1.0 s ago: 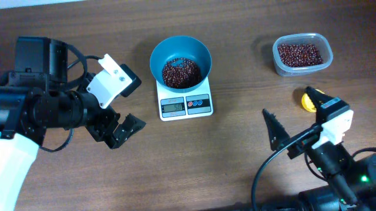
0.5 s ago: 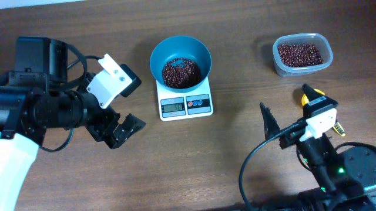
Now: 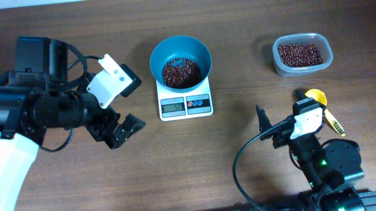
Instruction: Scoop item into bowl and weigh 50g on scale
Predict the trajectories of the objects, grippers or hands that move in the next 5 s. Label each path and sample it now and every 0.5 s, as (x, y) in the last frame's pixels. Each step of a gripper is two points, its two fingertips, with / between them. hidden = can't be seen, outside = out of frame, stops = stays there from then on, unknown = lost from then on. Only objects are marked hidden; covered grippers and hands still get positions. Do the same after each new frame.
robot's left gripper: (119, 94)/(144, 124) (118, 94)/(144, 124) (118, 94)/(144, 124) (119, 94)/(144, 124) (119, 94)/(144, 124) (116, 71)/(143, 103) (105, 71)/(141, 104) (79, 101)/(123, 111) (72, 111)/(117, 118) (76, 118)/(118, 121) (74, 118)/(116, 120)

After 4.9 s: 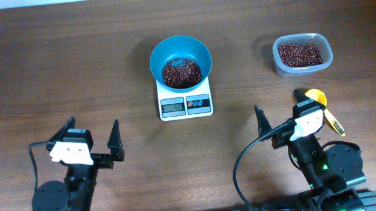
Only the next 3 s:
robot's left gripper: (74, 118)/(116, 120) (48, 126)/(91, 118) stops

